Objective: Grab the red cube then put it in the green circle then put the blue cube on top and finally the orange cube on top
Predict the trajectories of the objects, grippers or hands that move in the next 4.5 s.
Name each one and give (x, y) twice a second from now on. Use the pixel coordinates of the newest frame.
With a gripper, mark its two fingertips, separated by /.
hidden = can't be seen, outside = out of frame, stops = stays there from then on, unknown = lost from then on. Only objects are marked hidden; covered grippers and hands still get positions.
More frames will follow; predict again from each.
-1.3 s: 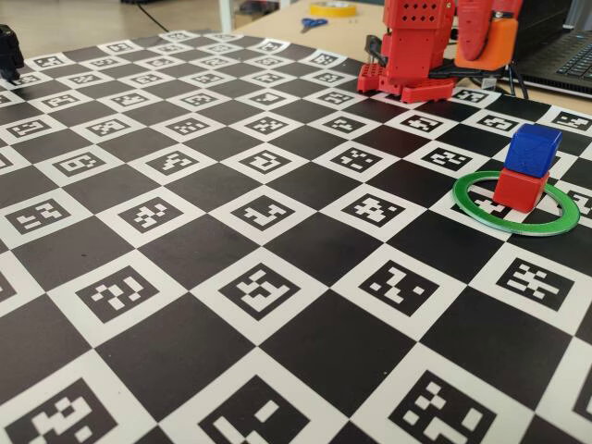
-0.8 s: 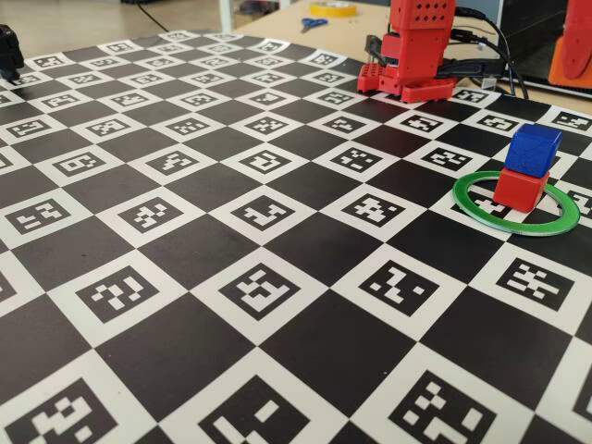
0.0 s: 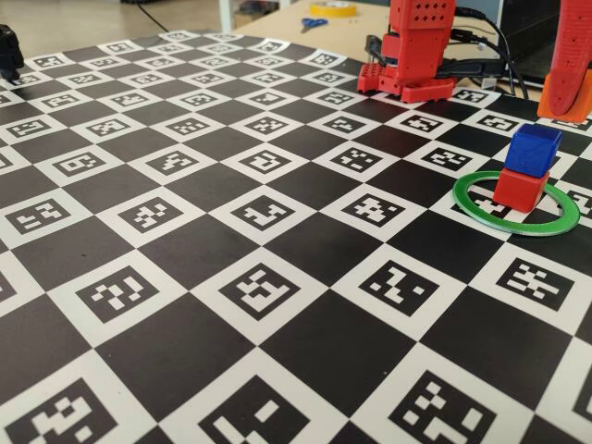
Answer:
orange cube: (566, 97) (553, 108) (545, 114) stops
red robot gripper: (558, 115)/(567, 102) (539, 127)/(557, 112) (524, 135)/(555, 115) (497, 87)/(538, 72) (481, 58)/(527, 47) outside (278, 36)/(274, 34) (293, 76)/(289, 75) (316, 104)/(310, 104) (323, 109)/(316, 111)

